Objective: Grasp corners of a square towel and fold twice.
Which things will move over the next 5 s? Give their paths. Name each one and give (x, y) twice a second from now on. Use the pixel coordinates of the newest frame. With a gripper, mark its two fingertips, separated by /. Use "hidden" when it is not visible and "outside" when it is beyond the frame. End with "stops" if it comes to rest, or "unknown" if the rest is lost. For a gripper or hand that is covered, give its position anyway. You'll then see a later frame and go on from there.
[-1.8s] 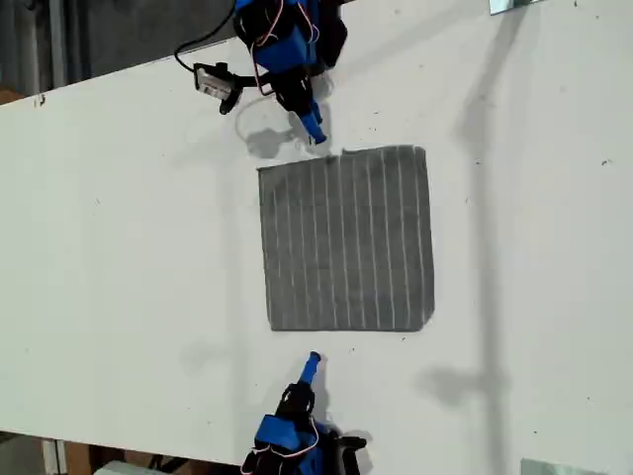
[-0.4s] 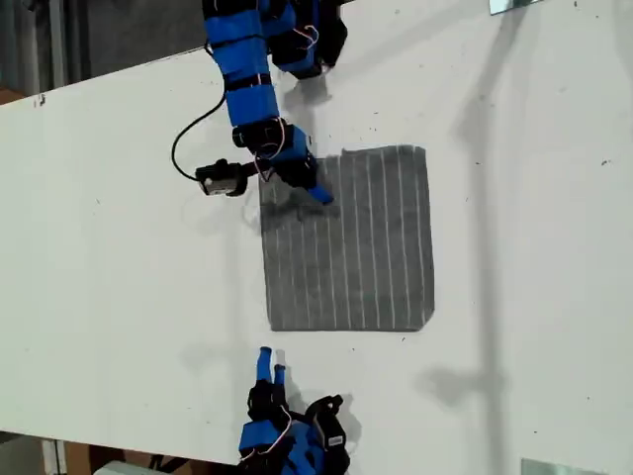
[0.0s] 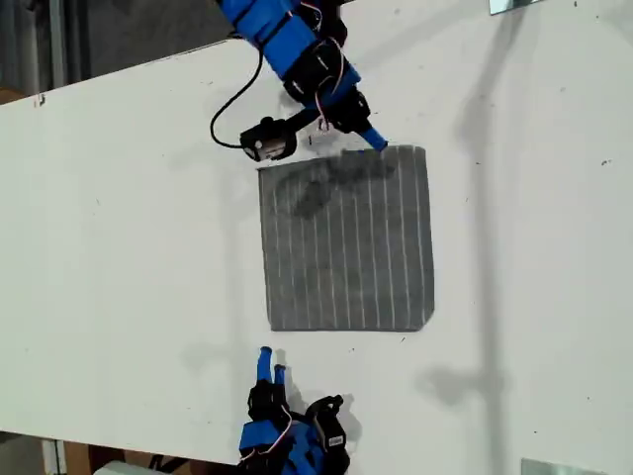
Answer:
gray striped towel: (347, 240) (347, 240) (346, 240) (345, 239) (345, 239) (345, 239) (347, 239) (352, 239) (358, 238) (345, 240) (327, 242)
right gripper: (382, 147)/(370, 141) (414, 166)/(400, 151) (421, 172)/(411, 160) (413, 169)/(408, 164) (411, 169)/(408, 164) (411, 169)/(408, 164) (413, 170)/(409, 165) (418, 173)/(414, 168) (422, 177)/(419, 171) (392, 178)/(390, 172) (344, 178)/(343, 173)
left gripper: (266, 348)/(280, 366) (267, 348)/(281, 365) (270, 347)/(282, 365) (291, 342)/(299, 362) (343, 333)/(345, 350) (400, 316)/(398, 326) (423, 297)/(421, 312) (423, 301)/(421, 313) (422, 305)/(421, 313) (387, 316)/(385, 323) (339, 326)/(337, 333)

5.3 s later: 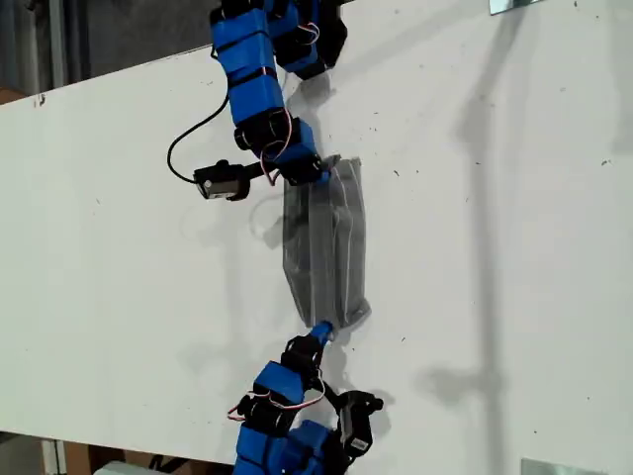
gray striped towel: (325, 241) (320, 238) (320, 237) (320, 238) (320, 238) (320, 238) (318, 232) (311, 205) (307, 178) stops
right gripper: (325, 179)/(324, 173) (304, 175)/(303, 169) (322, 169)/(320, 164) (337, 171)/(331, 163) (354, 185)/(332, 162) (344, 195)/(323, 161) (329, 186)/(313, 150) (314, 158)/(311, 148) (307, 132)/(306, 123) (310, 131)/(309, 123) (316, 143)/(310, 118)
left gripper: (327, 324)/(326, 331) (302, 308)/(302, 316) (316, 306)/(315, 314) (330, 305)/(328, 317) (339, 298)/(331, 323) (325, 308)/(317, 339) (311, 316)/(306, 347) (298, 320)/(297, 351) stops

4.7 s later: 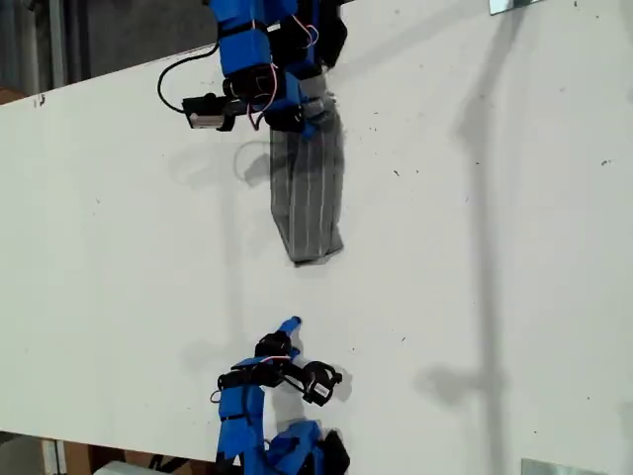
gray striped towel: (307, 179) (308, 179) (316, 198) (326, 217) (326, 218) (326, 218) (325, 218) (325, 218) (322, 204) (321, 194) (321, 185)
right gripper: (310, 136)/(308, 126) (321, 149)/(311, 112) (330, 170)/(316, 130) (340, 192)/(320, 151) (332, 185)/(316, 141) (324, 176)/(311, 128) (322, 174)/(310, 132) (320, 174)/(311, 139) (320, 160)/(314, 138) (316, 149)/(312, 135) (310, 139)/(309, 131)

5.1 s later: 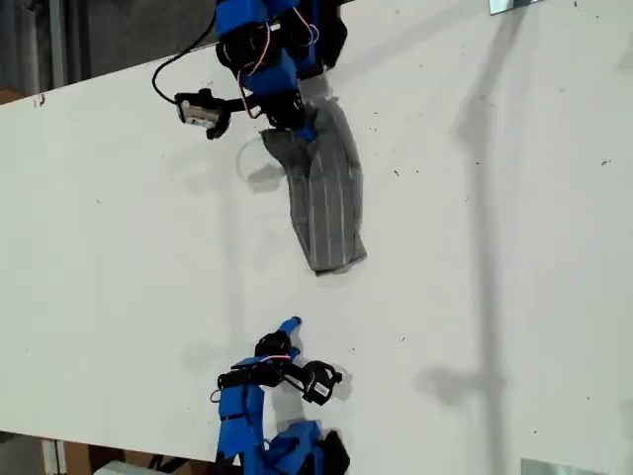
gray striped towel: (321, 184) (322, 194) (325, 215) (328, 223) (330, 230) (331, 237) (331, 237) (331, 237) (331, 242) stops
right gripper: (310, 138)/(309, 131) (300, 157)/(299, 150) (312, 199)/(310, 192) (312, 207)/(308, 199) (312, 216)/(306, 205) (316, 224)/(307, 211) (335, 228)/(322, 215) (354, 233)/(336, 218) (371, 249)/(350, 229) (366, 243)/(346, 220) (339, 199)/(328, 173)

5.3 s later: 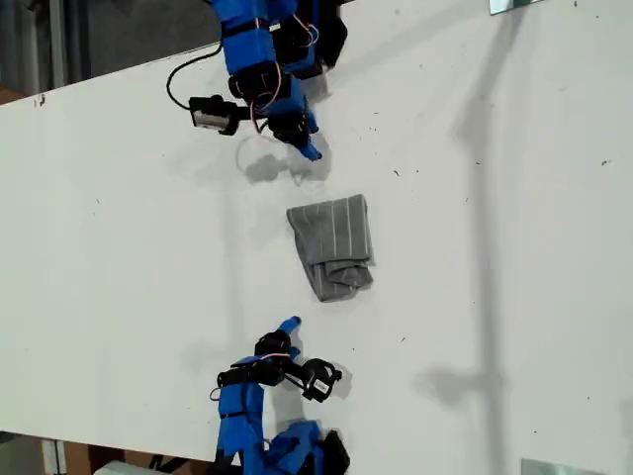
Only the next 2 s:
right gripper: (318, 157)/(315, 130) (313, 150)/(313, 127) (309, 142)/(311, 124) stops
left gripper: (298, 320)/(297, 351) (294, 328)/(297, 358) (290, 337)/(298, 364) (299, 343)/(305, 366) (311, 349)/(314, 368)

